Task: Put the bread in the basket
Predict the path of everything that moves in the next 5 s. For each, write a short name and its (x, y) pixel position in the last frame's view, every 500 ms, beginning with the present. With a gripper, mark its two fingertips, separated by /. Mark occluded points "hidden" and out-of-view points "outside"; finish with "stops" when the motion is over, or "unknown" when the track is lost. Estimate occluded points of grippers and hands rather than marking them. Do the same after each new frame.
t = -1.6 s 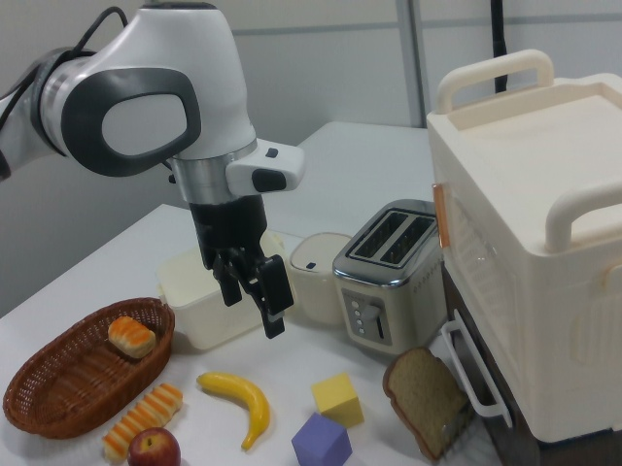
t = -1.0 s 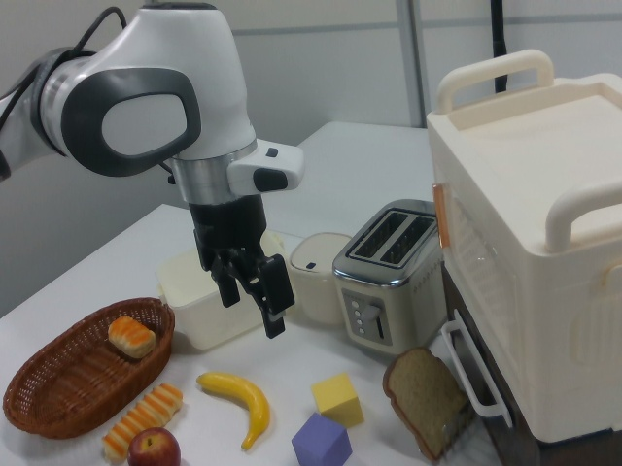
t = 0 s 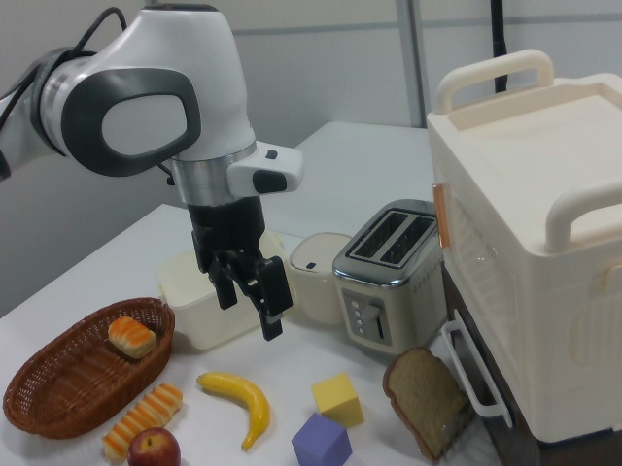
long striped bread: (143, 421) (143, 421) (143, 421) (143, 421) (143, 421) (143, 421) (142, 421) (141, 421) (138, 406) (134, 388) (132, 371)
small bread roll: (131, 337) (131, 337) (131, 337) (131, 337) (131, 337) (131, 337) (130, 335) (129, 334) (124, 337) (118, 340) (113, 344)
gripper: (274, 335)/(233, 307) (275, 336)/(234, 308) (277, 338)/(236, 310) (255, 348)/(213, 325) (216, 355)/(175, 339) (191, 376)/(156, 361) (179, 391)/(147, 377) (179, 412)/(148, 396) (171, 413)/(156, 404) (167, 404)/(163, 402) (157, 355)/(154, 353)

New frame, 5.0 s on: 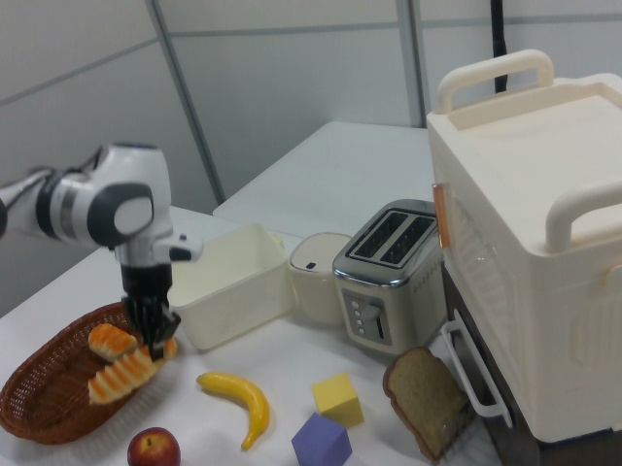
long striped bread: (131, 372) (145, 360) (159, 347) (165, 363) (161, 406) (158, 406) (156, 407) (154, 407) (154, 409) (130, 382) (105, 354)
gripper: (157, 360)/(154, 358) (131, 316)/(128, 313) (125, 308)/(106, 287) (149, 291)/(129, 272) (164, 311)/(144, 293) (189, 353)/(159, 338) (184, 384)/(155, 364) (178, 409)/(150, 386) (172, 409)/(153, 393) (166, 400)/(160, 395) (148, 351)/(144, 348)

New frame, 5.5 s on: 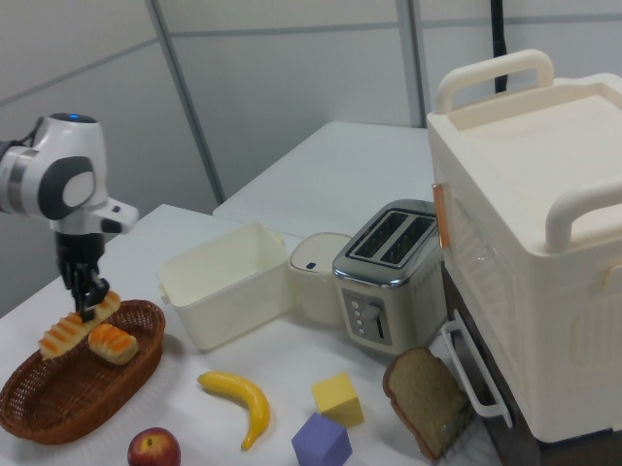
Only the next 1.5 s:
long striped bread: (80, 325) (87, 347) (94, 369) (100, 386)
gripper: (89, 319)/(84, 315) (87, 325)/(67, 309) (134, 311)/(110, 301) (224, 310)/(194, 295)

